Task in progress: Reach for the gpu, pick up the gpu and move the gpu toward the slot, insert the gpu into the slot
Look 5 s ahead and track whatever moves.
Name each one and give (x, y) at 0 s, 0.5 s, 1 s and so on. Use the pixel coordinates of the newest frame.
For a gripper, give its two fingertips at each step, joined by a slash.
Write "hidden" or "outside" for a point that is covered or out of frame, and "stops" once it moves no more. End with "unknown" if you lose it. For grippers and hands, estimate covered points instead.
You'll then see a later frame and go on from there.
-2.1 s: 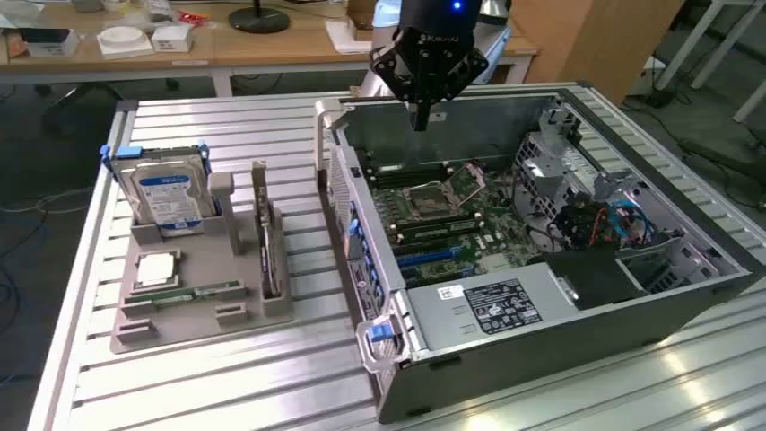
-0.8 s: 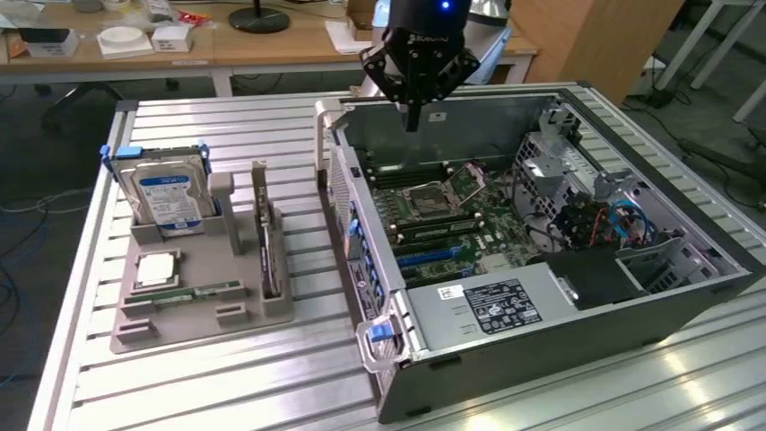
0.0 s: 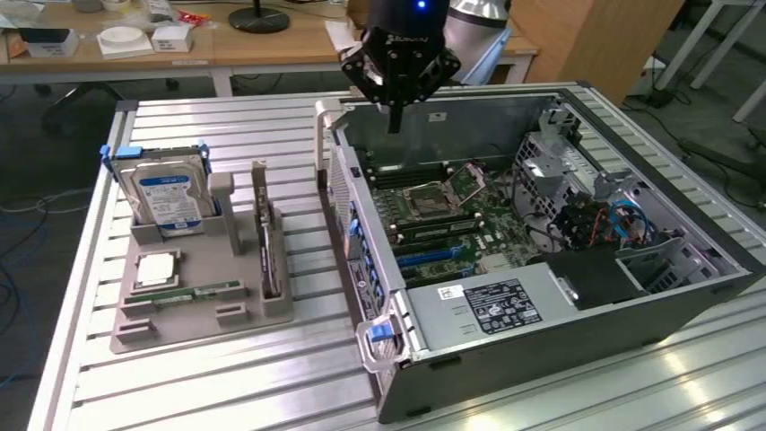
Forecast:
gripper: (390, 130)/(390, 130) (373, 132)/(373, 132) (355, 134)/(354, 134) (335, 135)/(335, 135) (316, 137)/(315, 137) (295, 139)/(295, 139) (275, 141)/(274, 141) (253, 143)/(253, 143) (232, 145)/(232, 145) stops

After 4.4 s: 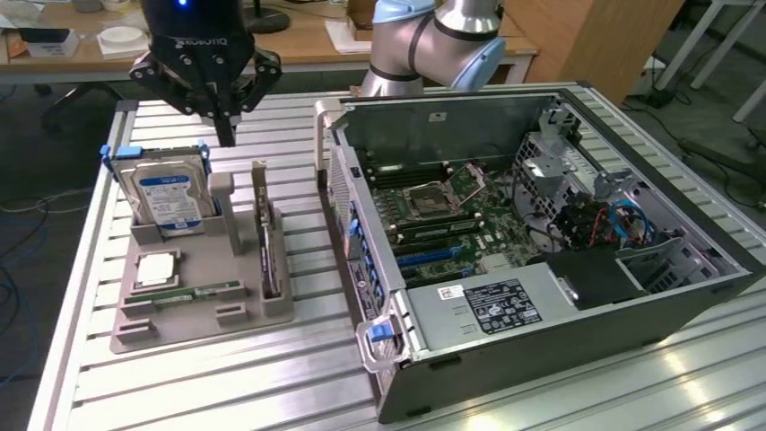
gripper: (229, 146)/(228, 146) (229, 146)/(228, 146) (233, 146)/(224, 146) (243, 144)/(212, 146) (249, 147)/(206, 151) (250, 153)/(208, 158) (254, 160)/(213, 164) (262, 166)/(222, 170) (264, 176)/(225, 180) (268, 186)/(228, 191) (269, 192)/(230, 197)

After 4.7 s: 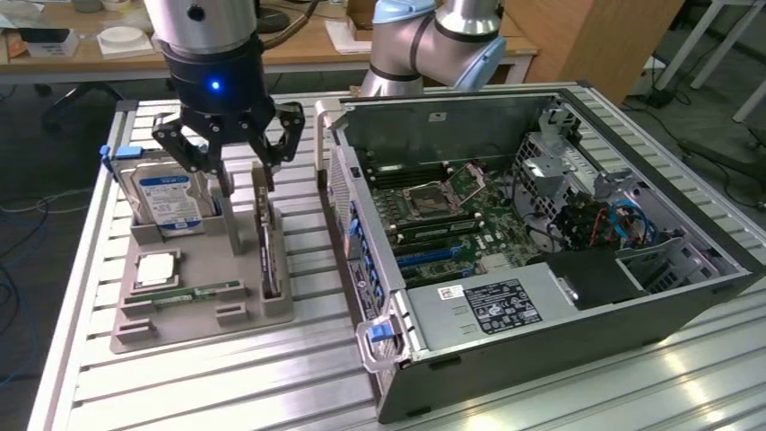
gripper: (268, 189)/(229, 194) (267, 194)/(228, 198) (268, 197)/(229, 200) (270, 202)/(232, 206) (272, 207)/(234, 211) (274, 209)/(237, 214) (276, 211)/(239, 216) (278, 217)/(242, 222) (279, 223)/(243, 227) (280, 228)/(244, 232) (280, 232)/(245, 236)

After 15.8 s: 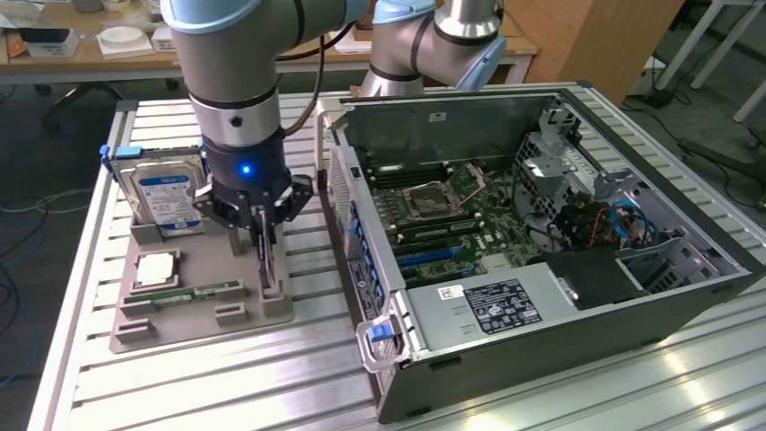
graphics card: (263, 224) (263, 222) (263, 220) (262, 218) (262, 217) (262, 214) (261, 212) (260, 205) (257, 191) (255, 177) (252, 163)
gripper: (272, 241)/(258, 243) (271, 238)/(258, 240) (271, 237)/(258, 238) (270, 234)/(257, 236) (270, 234)/(257, 236) (270, 234)/(257, 236) (270, 234)/(257, 235) (269, 224)/(255, 226) (267, 212)/(253, 214) (265, 199)/(250, 201) (263, 185)/(247, 187)

